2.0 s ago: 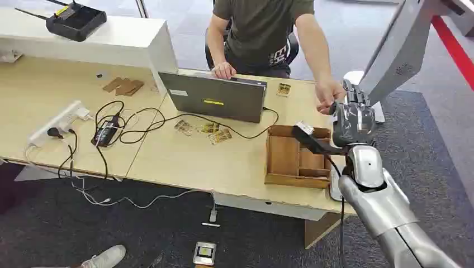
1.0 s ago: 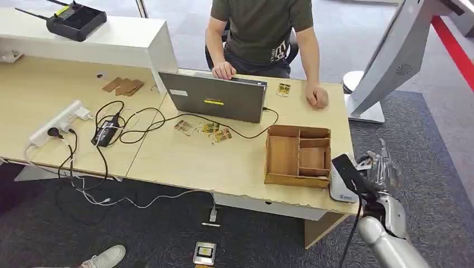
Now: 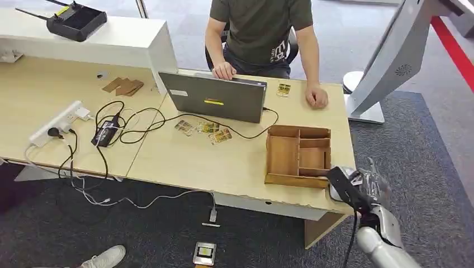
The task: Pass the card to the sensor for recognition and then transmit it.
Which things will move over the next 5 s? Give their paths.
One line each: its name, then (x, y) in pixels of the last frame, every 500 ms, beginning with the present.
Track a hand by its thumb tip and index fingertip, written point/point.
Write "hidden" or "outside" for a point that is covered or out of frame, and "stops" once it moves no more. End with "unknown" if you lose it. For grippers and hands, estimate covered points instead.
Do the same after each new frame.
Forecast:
white card: (355, 178) (330, 146) (305, 113) (292, 106) (285, 109) hidden (305, 64) (304, 76) (303, 90) (308, 95) (309, 99)
robot hand: (352, 180)/(360, 172) (333, 149)/(336, 139) (313, 118)/(313, 106) (299, 110)/(298, 98) (292, 112)/(294, 98) (289, 114)/(299, 91) (304, 112)/(334, 75) (313, 138)/(339, 97) (319, 170)/(334, 128) (316, 183)/(326, 141) (313, 190)/(322, 148)
human hand on the right: (309, 100)/(314, 105) (307, 96)/(312, 101) (304, 92)/(310, 98) (280, 75)/(287, 85) (271, 83)/(281, 101) (283, 81)/(289, 93) (297, 70)/(301, 76) (299, 77)/(304, 84) (299, 89)/(306, 97) (303, 93)/(312, 101) (302, 99)/(314, 103)

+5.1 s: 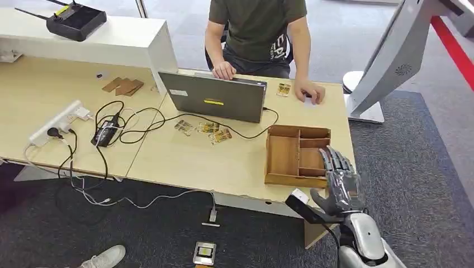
robot hand: (313, 192)/(321, 150) (307, 195)/(318, 153) (303, 194)/(312, 155) (304, 194)/(312, 155) (307, 194)/(315, 155) (307, 192)/(314, 155) (306, 182)/(309, 161) (303, 170)/(307, 163) (302, 171)/(308, 157) (303, 187)/(312, 148) (304, 187)/(313, 148)

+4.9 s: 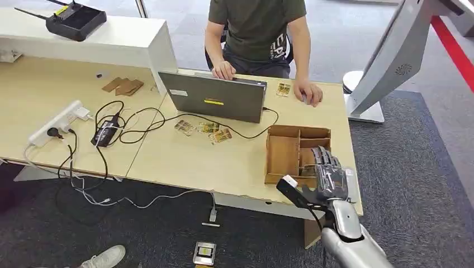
robot hand: (304, 187)/(313, 149) (304, 184)/(313, 145) (305, 182)/(313, 143) (306, 183)/(314, 145) (310, 174)/(313, 158) (312, 169)/(310, 163) (311, 167)/(309, 162) (317, 154)/(314, 147) (317, 130)/(315, 122) (310, 89)/(308, 79) (300, 84)/(296, 74)
human hand on the right: (301, 100)/(309, 103) (301, 100)/(309, 103) (301, 100)/(309, 103) (301, 100)/(309, 103) (301, 100)/(309, 103) (301, 100)/(309, 103) (301, 100)/(309, 103) (301, 99)/(308, 103) (297, 92)/(305, 97) (287, 74)/(296, 82) (282, 71)/(291, 79)

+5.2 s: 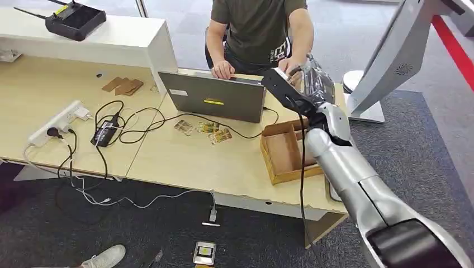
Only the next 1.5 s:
robot hand: (296, 81)/(292, 72) (302, 88)/(294, 52) (342, 128)/(359, 75) (365, 163)/(410, 115)
human hand on the right: (280, 70)/(289, 78) (289, 71)/(295, 77) (288, 74)/(293, 81) (283, 76)/(288, 86)

